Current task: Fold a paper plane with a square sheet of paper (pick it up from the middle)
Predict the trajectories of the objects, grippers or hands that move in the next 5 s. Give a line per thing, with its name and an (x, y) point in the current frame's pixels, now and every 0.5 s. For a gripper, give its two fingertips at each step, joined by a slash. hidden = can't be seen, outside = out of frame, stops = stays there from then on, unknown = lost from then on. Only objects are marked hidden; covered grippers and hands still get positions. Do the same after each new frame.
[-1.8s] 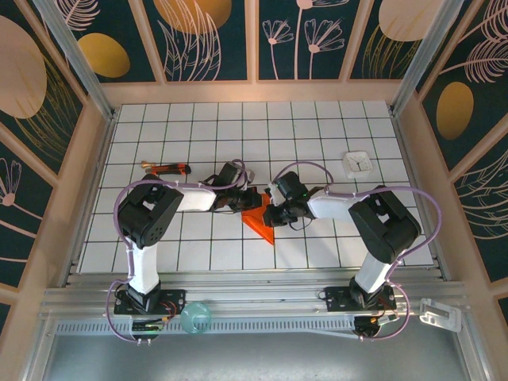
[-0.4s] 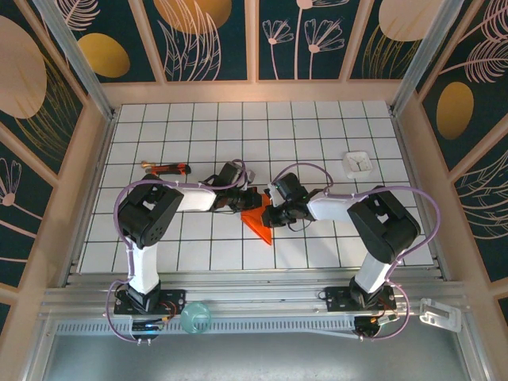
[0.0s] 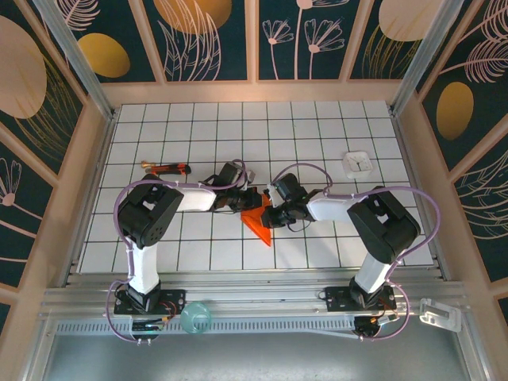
robot's left gripper: (261, 205)/(261, 205) (261, 205)/(261, 205) (261, 205)/(261, 205) (261, 205)/(261, 205) (261, 205)/(261, 205) (261, 205)/(261, 205) (258, 202)/(264, 201) (242, 194)/(246, 193) (260, 232)/(260, 232) (267, 235)/(267, 235) (267, 240)/(268, 239)

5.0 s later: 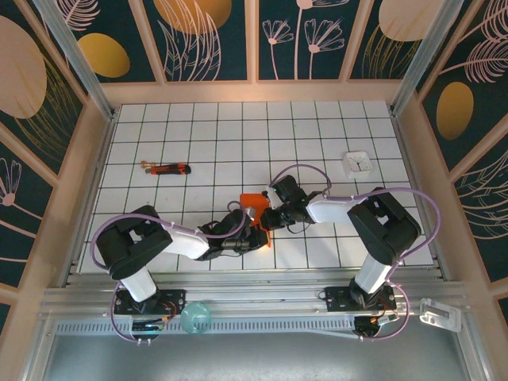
robot's left gripper: (267, 240)/(268, 239) (270, 241)/(270, 240) (274, 246)/(274, 246) (251, 223)/(252, 223) (256, 216)/(256, 216) (253, 223)/(253, 223) (252, 221)/(252, 220) stops

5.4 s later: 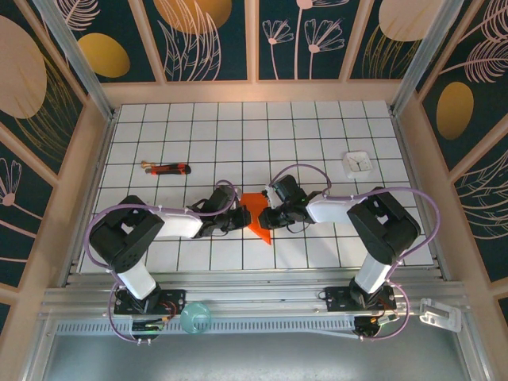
robot's left gripper: (249, 220)/(249, 220) (249, 220)/(249, 220) (249, 220)/(249, 220) (249, 220)/(249, 220) (249, 220)/(249, 220) (249, 220)/(249, 220) (249, 220)/(249, 220) (249, 220)/(249, 220) (249, 217)/(252, 216) (263, 229)/(263, 229) (260, 230)/(261, 230)
robot's right gripper: (262, 224)/(264, 223) (274, 214)/(278, 214) (256, 233)/(256, 233) (260, 237)/(260, 237) (266, 241)/(266, 241) (276, 248)/(276, 248) (260, 233)/(260, 233) (264, 239)/(264, 239) stops

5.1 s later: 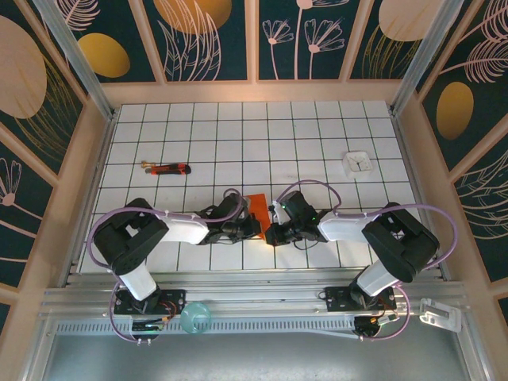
robot's left gripper: (259, 230)/(259, 230) (246, 223)/(246, 223) (231, 216)/(237, 213) (236, 226)/(244, 221) (242, 230)/(251, 225) (245, 225)/(254, 220) (242, 226)/(252, 221) (243, 224)/(253, 219) (242, 226)/(251, 221) (245, 225)/(250, 223) (247, 223)/(249, 222)
robot's right gripper: (267, 240)/(267, 240) (268, 240)/(268, 240) (271, 242)/(271, 242) (265, 222)/(265, 222) (272, 226)/(272, 226) stops

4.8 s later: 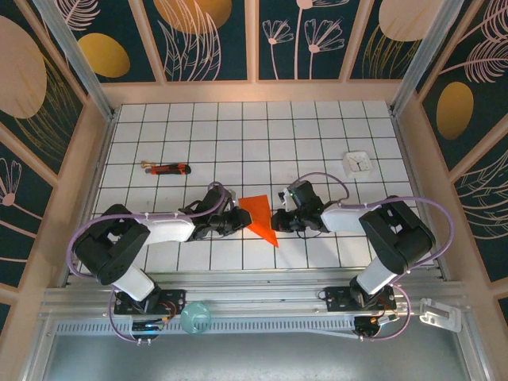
orange folded paper: (258, 217) (259, 217) (248, 218) (247, 219) (247, 221) (246, 222) (246, 222) (248, 221) (250, 221) stops
robot's left gripper: (246, 223)/(250, 221) (248, 222)/(248, 222) (240, 220)/(240, 220) (238, 223)/(239, 223) (240, 223)/(240, 223) (241, 224)/(241, 224) (241, 225)/(241, 225) (237, 219)/(243, 214) (234, 218)/(241, 212) (237, 225)/(243, 220) (241, 225)/(247, 221)
robot's right gripper: (272, 226)/(272, 226) (271, 225)/(271, 225) (268, 216)/(272, 215) (254, 236)/(261, 231) (254, 238)/(261, 234) (256, 237)/(260, 234) (258, 236)/(258, 236) stops

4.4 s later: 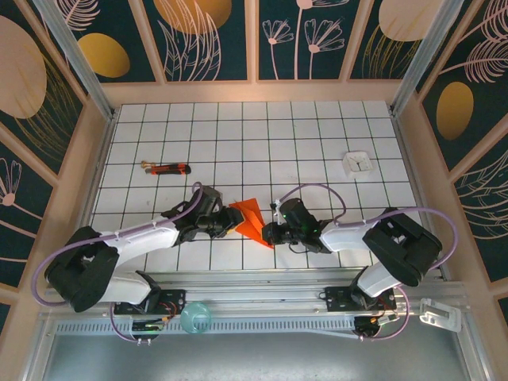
robot's left gripper: (236, 225)/(243, 220) (239, 226)/(246, 222) (251, 228)/(253, 226) (255, 219)/(257, 218) (256, 216)/(259, 214) (254, 220)/(256, 219) (259, 216)/(261, 215) (257, 216)/(261, 215) (251, 217)/(253, 216) (254, 217)/(257, 215) (255, 216)/(258, 214)

